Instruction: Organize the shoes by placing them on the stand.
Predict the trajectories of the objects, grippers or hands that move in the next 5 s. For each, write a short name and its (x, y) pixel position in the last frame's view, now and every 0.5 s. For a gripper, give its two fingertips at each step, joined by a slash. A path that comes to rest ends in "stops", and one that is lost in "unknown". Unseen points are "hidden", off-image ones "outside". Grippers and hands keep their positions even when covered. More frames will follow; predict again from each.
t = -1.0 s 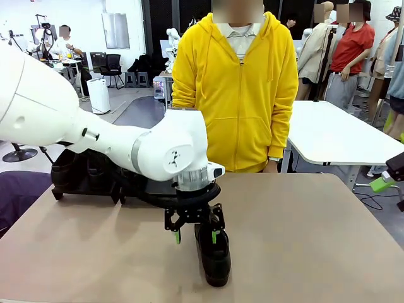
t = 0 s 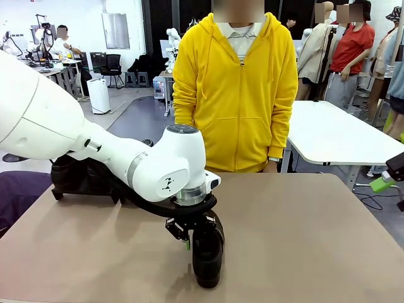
black leather shoe: (208, 247) (207, 239) (180, 182) (158, 155) (157, 153) (157, 151) (158, 152) (163, 157) (164, 165) stops
robot's left gripper: (197, 247)/(188, 247) (196, 238)/(195, 238) (176, 180)/(174, 180) (152, 167)/(150, 167) (160, 171)/(158, 171) (144, 153)/(143, 153) (149, 156)/(147, 156) (154, 161)/(153, 161) (157, 163)/(153, 163) (163, 159)/(147, 160) (169, 155)/(146, 156)

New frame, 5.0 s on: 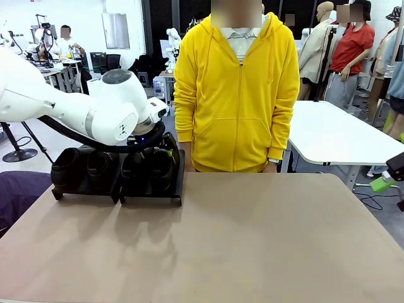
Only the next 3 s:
robot's left gripper: (169, 155)/(146, 156) (170, 148)/(143, 151) (121, 182)/(90, 190) (33, 195)/(14, 205) (39, 190)/(19, 201) stops

